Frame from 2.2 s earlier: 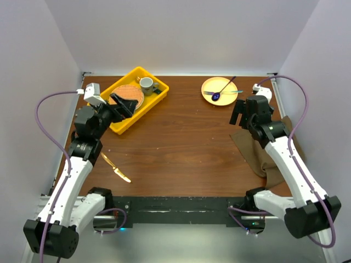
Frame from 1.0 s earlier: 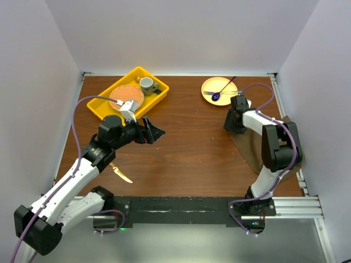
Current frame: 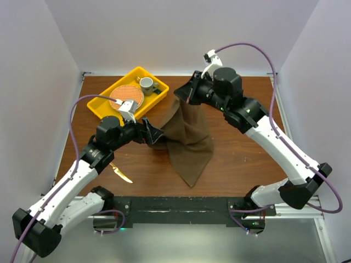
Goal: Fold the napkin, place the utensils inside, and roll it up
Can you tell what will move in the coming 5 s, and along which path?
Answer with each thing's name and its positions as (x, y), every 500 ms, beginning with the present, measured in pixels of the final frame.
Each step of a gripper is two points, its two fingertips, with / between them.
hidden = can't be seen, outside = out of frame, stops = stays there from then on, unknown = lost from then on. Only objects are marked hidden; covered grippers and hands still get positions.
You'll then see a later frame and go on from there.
brown cloth napkin: (185, 140) (180, 119) (187, 124) (190, 121) (192, 122) (194, 123) (199, 145) (200, 164) (184, 157) (186, 152) (192, 152)
robot's left gripper: (150, 127)/(163, 131) (149, 123)/(162, 131) (168, 149)/(177, 156) (178, 143)/(193, 151) (187, 129)/(194, 131) (171, 116)/(171, 116) (131, 103)/(131, 103) (154, 111)/(154, 111) (148, 97)/(159, 101) (159, 139)/(164, 140) (157, 164)/(160, 165)
robot's right gripper: (176, 91)/(176, 91) (186, 51)/(186, 51) (185, 64)/(185, 64) (196, 60)/(196, 60) (200, 59)/(200, 59) (230, 75)/(230, 75) (287, 108)/(287, 108) (224, 109)/(224, 109) (220, 111)/(235, 110) (215, 126)/(225, 128) (216, 139)/(221, 141)

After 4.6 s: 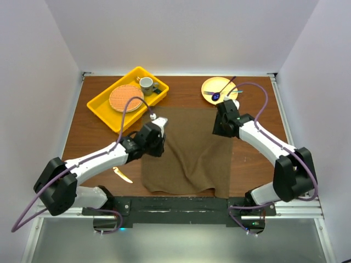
brown cloth napkin: (186, 151) (194, 152) (200, 153) stops
yellow plate: (219, 91) (219, 91) (219, 91) (219, 91) (219, 91) (219, 91) (219, 91) (220, 91) (229, 91) (247, 90) (252, 90)
dark blue spoon: (222, 90) (222, 90) (222, 90) (222, 90) (222, 90) (222, 90) (222, 90) (222, 90) (230, 90) (247, 89) (252, 89)
iridescent fork: (223, 92) (223, 92) (223, 92) (223, 92) (223, 92) (223, 92) (223, 92) (223, 92) (232, 92) (249, 91) (254, 91)
robot's left gripper: (160, 149)/(163, 150) (157, 167)/(159, 168) (167, 175)/(170, 176) (167, 134)/(174, 135) (162, 137)/(166, 138) (154, 144)/(157, 144) (158, 134)/(163, 135) (166, 133)/(173, 134) (168, 133)/(175, 134) (168, 135)/(175, 137) (163, 131)/(171, 132)
robot's right gripper: (215, 132)/(221, 133) (218, 137)/(223, 139) (230, 134)/(239, 138) (212, 132)/(224, 133) (204, 135)/(215, 136) (197, 144)/(208, 144) (189, 107)/(201, 108) (190, 97)/(190, 97) (209, 94)/(209, 94) (229, 95)/(229, 95) (232, 99)/(238, 100)

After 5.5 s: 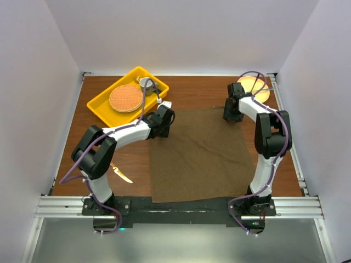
brown cloth napkin: (200, 154) (202, 150) (203, 148) (203, 148) (203, 148) (203, 148) (203, 148) (203, 148) (203, 148) (211, 144) (216, 136)
robot's left gripper: (158, 131)/(165, 132) (159, 128)/(165, 129) (158, 114)/(169, 115) (122, 112)/(136, 112) (120, 119)/(134, 119) (121, 121)/(135, 121) (121, 121)/(136, 121) (122, 121)/(137, 121) (123, 120)/(138, 120) (130, 121)/(145, 121) (139, 118)/(154, 120)
robot's right gripper: (228, 119)/(236, 121) (227, 111)/(236, 112) (206, 123)/(220, 121) (169, 196)/(176, 188) (157, 202)/(163, 195) (158, 196)/(163, 189) (158, 199)/(163, 192) (164, 195)/(164, 193) (167, 190)/(167, 190) (193, 143)/(193, 143) (210, 113)/(210, 113)

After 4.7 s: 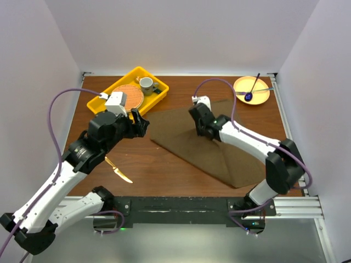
brown cloth napkin: (214, 141) (217, 134) (217, 133) stops
robot's left gripper: (134, 121)/(148, 121) (141, 118)/(157, 120) (148, 120)/(163, 123) (151, 120)/(165, 123) (151, 121)/(165, 123) (152, 120)/(166, 123) (154, 120)/(168, 123) (155, 120)/(169, 123) (164, 120)/(175, 121) (172, 107)/(172, 107) (165, 112)/(165, 112)
robot's right gripper: (203, 129)/(203, 129) (216, 109)/(216, 109) (222, 103)/(223, 103) (227, 97)/(227, 97) (225, 100)/(225, 100) (225, 100)/(225, 100) (227, 100)/(228, 100) (228, 99)/(230, 100) (233, 99)/(242, 99) (207, 122)/(210, 122) (228, 147)/(230, 147)

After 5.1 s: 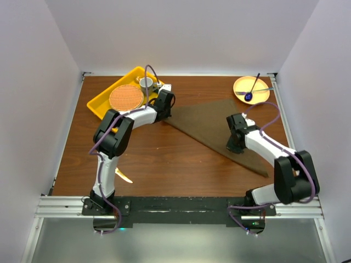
gold knife: (116, 168) (116, 168) (116, 168) (116, 168) (116, 168) (116, 168) (116, 169) (116, 170) (119, 168) (130, 160) (141, 152)
robot's left gripper: (165, 112)/(165, 112) (163, 110)/(163, 110) (162, 116)/(162, 116) (159, 112)/(160, 112) (147, 98)/(159, 98) (104, 141)/(122, 133) (98, 172)/(109, 160) (107, 170)/(114, 161) (109, 170)/(110, 167) (113, 165)/(113, 165) (144, 137)/(144, 137)
robot's right gripper: (231, 150)/(233, 150) (242, 157)/(244, 158) (253, 159)/(254, 160) (249, 160)/(250, 161) (226, 131)/(234, 134) (185, 144)/(197, 142) (189, 142)/(201, 140) (190, 145)/(202, 142) (191, 146)/(203, 143) (196, 145)/(209, 142) (200, 138)/(216, 135)

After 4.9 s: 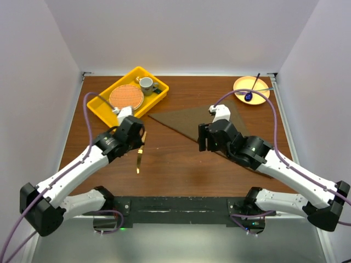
gold knife: (140, 152) (145, 150) (145, 150) (149, 148) (152, 146) (155, 145) (156, 145) (156, 145) (157, 145) (158, 145) (162, 144)
robot's left gripper: (139, 140)/(139, 140) (134, 140)/(152, 139) (110, 124)/(125, 115) (104, 120)/(119, 113) (105, 119)/(120, 113) (107, 119)/(123, 113) (106, 120)/(121, 114) (104, 121)/(119, 115) (97, 122)/(113, 116) (92, 123)/(107, 117) (93, 122)/(109, 117)
robot's right gripper: (199, 140)/(214, 137) (188, 144)/(204, 135) (141, 130)/(149, 123) (138, 139)/(144, 136) (144, 140)/(151, 137) (156, 152)/(168, 144) (147, 146)/(161, 143) (147, 148)/(156, 149) (152, 148)/(159, 149) (158, 149)/(158, 149) (166, 149)/(166, 149)

